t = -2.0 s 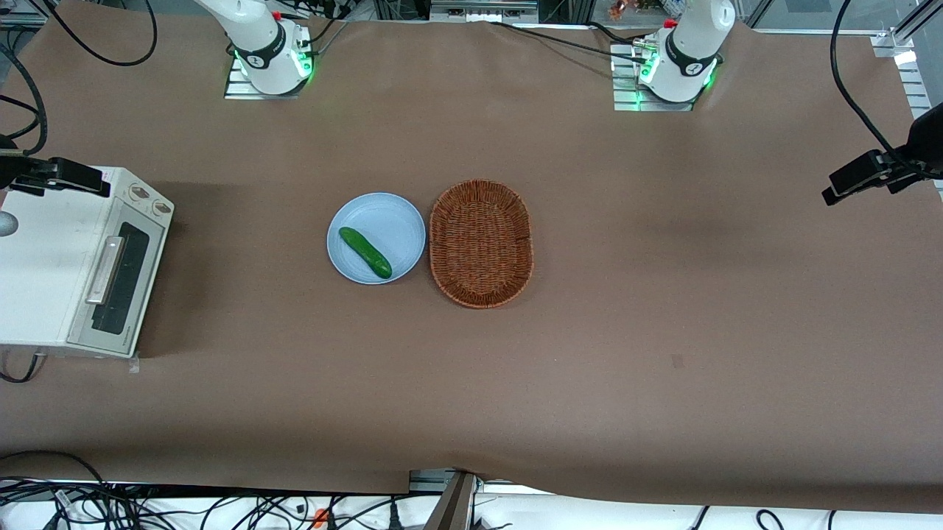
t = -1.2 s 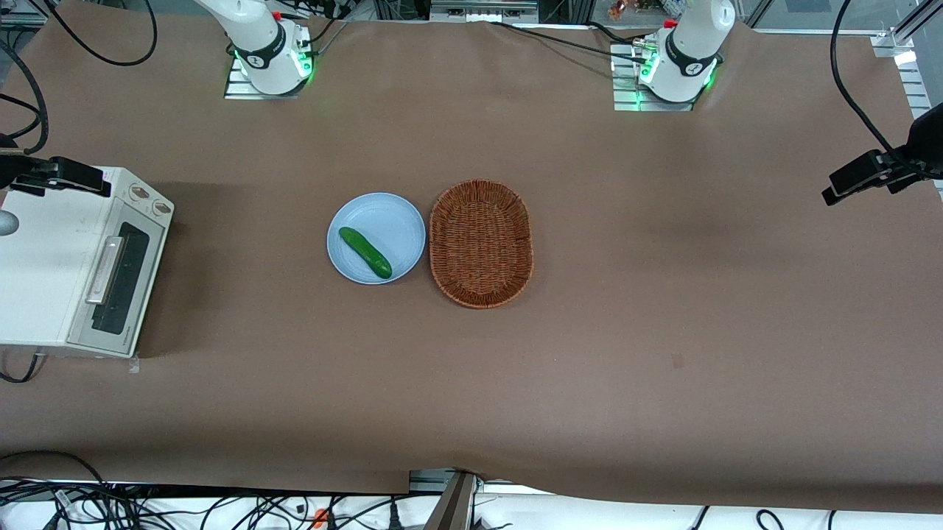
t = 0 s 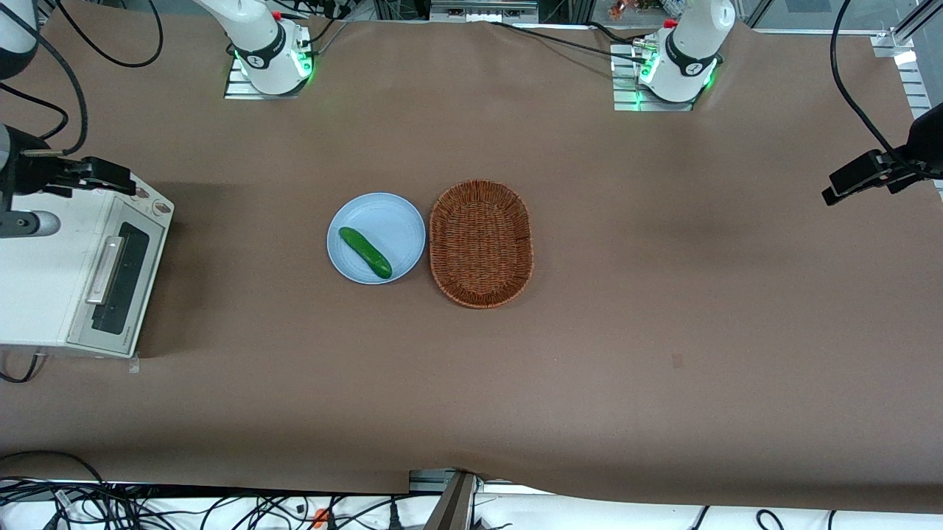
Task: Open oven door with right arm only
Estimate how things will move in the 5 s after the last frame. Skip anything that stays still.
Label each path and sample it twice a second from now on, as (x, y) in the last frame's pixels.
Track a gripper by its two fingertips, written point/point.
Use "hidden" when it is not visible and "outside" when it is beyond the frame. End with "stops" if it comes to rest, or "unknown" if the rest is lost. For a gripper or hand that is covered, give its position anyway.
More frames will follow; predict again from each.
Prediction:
gripper: (74, 191)/(132, 189) (128, 192)/(148, 191) (146, 199)/(147, 199) (143, 215)/(143, 215) (122, 241)/(123, 241) (105, 250)/(105, 250) (101, 252)/(102, 252) (104, 253)/(104, 253) (104, 254)/(105, 254) (107, 255)/(107, 255) (116, 256)/(116, 256)

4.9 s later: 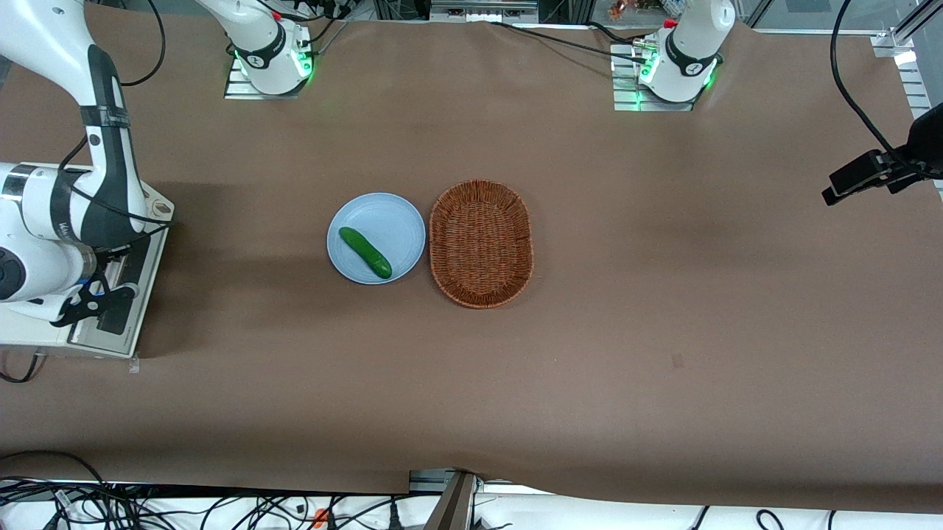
oven door with glass window: (119, 277) (127, 278) (152, 281) (176, 288) (182, 291) stops
gripper: (113, 256)/(113, 255) (133, 260)/(133, 260) (187, 272)/(187, 272) (219, 283)/(219, 283) (225, 286)/(226, 285) (229, 283)/(229, 282) (250, 283)/(251, 282) (216, 282)/(230, 279) (148, 256)/(192, 245) (94, 204)/(143, 196) (68, 167)/(120, 164)

